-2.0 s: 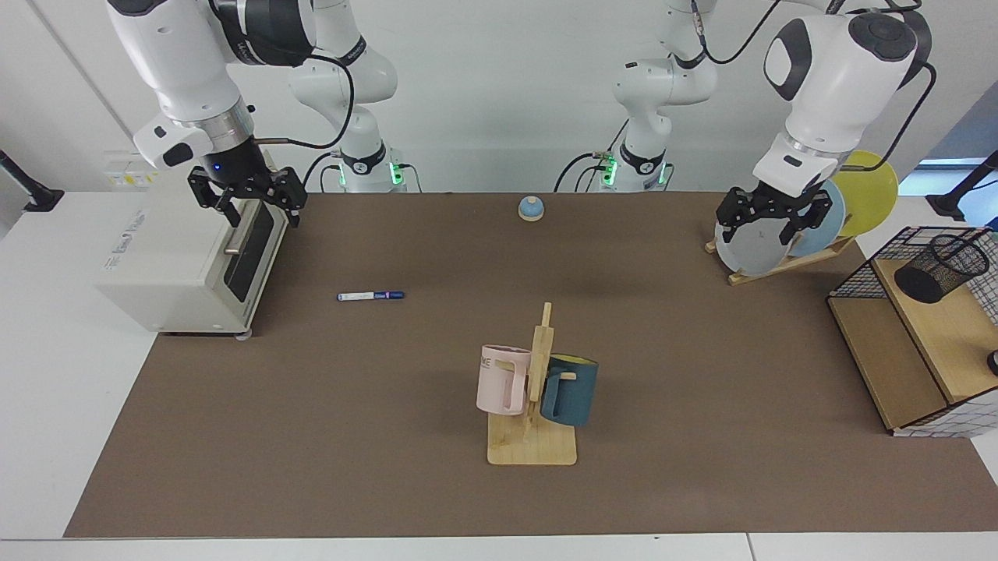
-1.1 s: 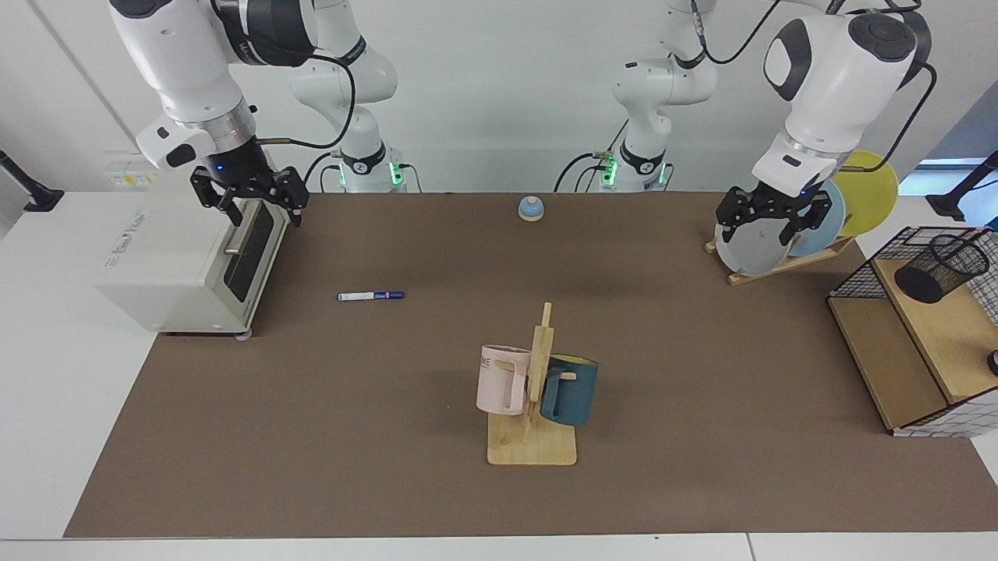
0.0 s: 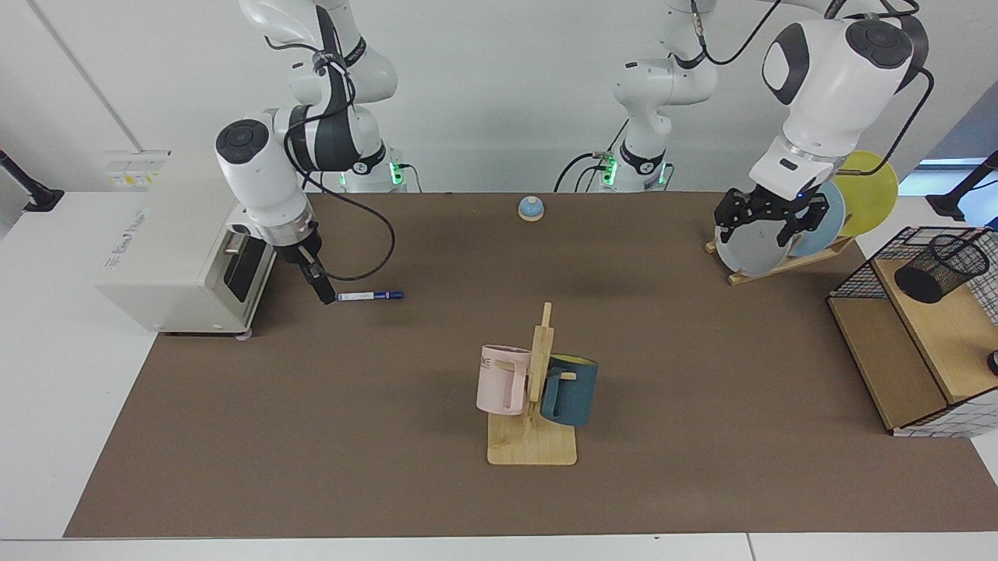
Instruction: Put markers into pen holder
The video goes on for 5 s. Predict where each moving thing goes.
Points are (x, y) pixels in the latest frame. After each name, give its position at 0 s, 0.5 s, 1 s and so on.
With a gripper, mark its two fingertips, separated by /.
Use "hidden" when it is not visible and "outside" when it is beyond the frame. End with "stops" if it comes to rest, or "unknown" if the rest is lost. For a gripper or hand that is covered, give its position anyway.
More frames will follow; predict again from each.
white marker with blue cap: (371, 295) (371, 295) (371, 295) (371, 295) (369, 291) (409, 272) (467, 248) (540, 226) (584, 216) (604, 206) (603, 204)
robot's left gripper: (726, 241)/(779, 244) (724, 240)/(777, 244) (724, 239)/(777, 243) (724, 238)/(777, 242) (724, 239)/(775, 243) (725, 238)/(768, 243) (721, 235)/(770, 249) (691, 226)/(730, 259) (654, 217)/(674, 255) (642, 219)/(643, 252) (638, 213)/(631, 241)
robot's right gripper: (312, 270)/(330, 301) (343, 269)/(347, 303) (348, 272)/(350, 306) (348, 284)/(348, 311) (350, 294)/(351, 300) (382, 282)/(383, 289) (438, 261)/(439, 267) (514, 239)/(514, 245) (556, 226)/(554, 232) (574, 217)/(572, 224) (576, 216)/(574, 222)

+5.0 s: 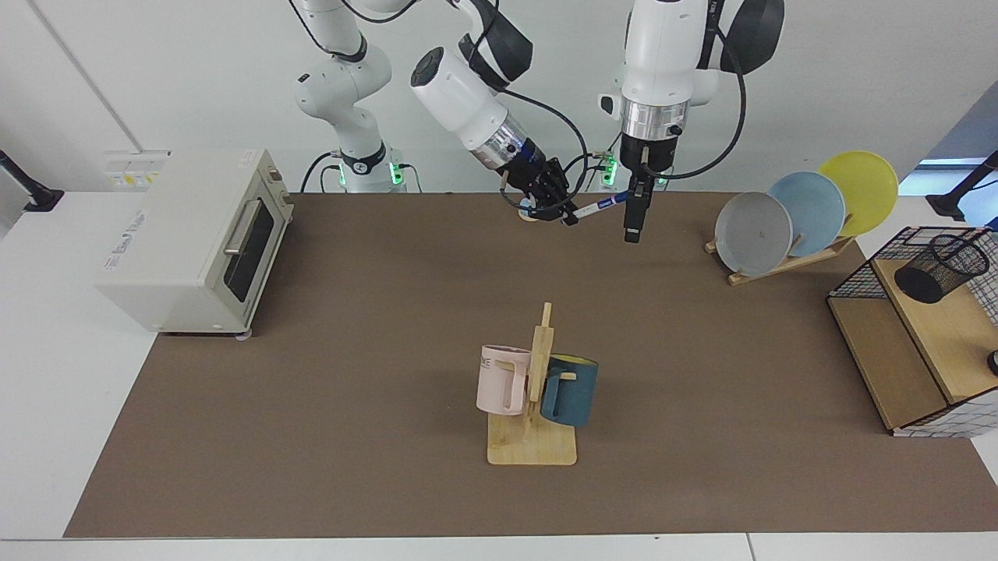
white marker with blue cap: (603, 204) (607, 201) (604, 202) (603, 203) (608, 210) (668, 229) (744, 243) (833, 244) (913, 237) (974, 228) (982, 237)
robot's left gripper: (638, 213)/(631, 241) (639, 209)/(633, 236) (633, 211)/(627, 231) (624, 204)/(621, 211) (629, 205)/(627, 212) (697, 219)/(698, 226) (769, 235)/(772, 243) (881, 222)/(886, 230) (954, 212)/(961, 220) outside outside
robot's right gripper: (576, 216)/(574, 222) (579, 213)/(578, 219) (579, 213)/(578, 219) (578, 214)/(576, 221) (579, 211)/(577, 222) (546, 208)/(550, 239) (433, 224)/(457, 250) (331, 229)/(373, 240) (264, 213)/(314, 217) (255, 201)/(306, 206) (255, 201)/(307, 205)

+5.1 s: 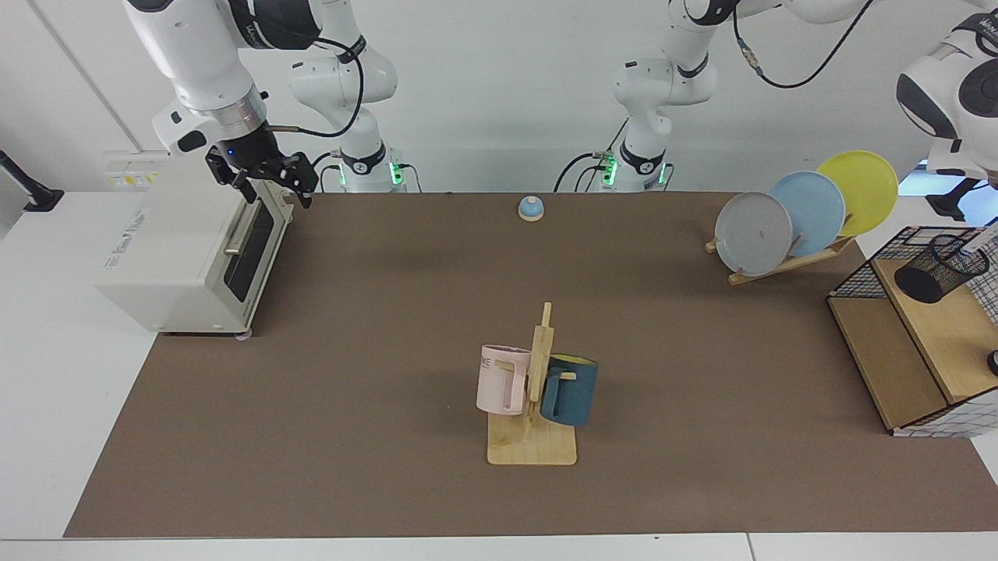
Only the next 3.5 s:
white marker with blue cap: (981, 238) (972, 246) (965, 251) (953, 262) (938, 274) stops
robot's left gripper: outside outside outside (906, 211)/(948, 250) (784, 214)/(835, 239) (751, 245)/(802, 264) (736, 268)/(787, 275) (748, 262)/(802, 267)

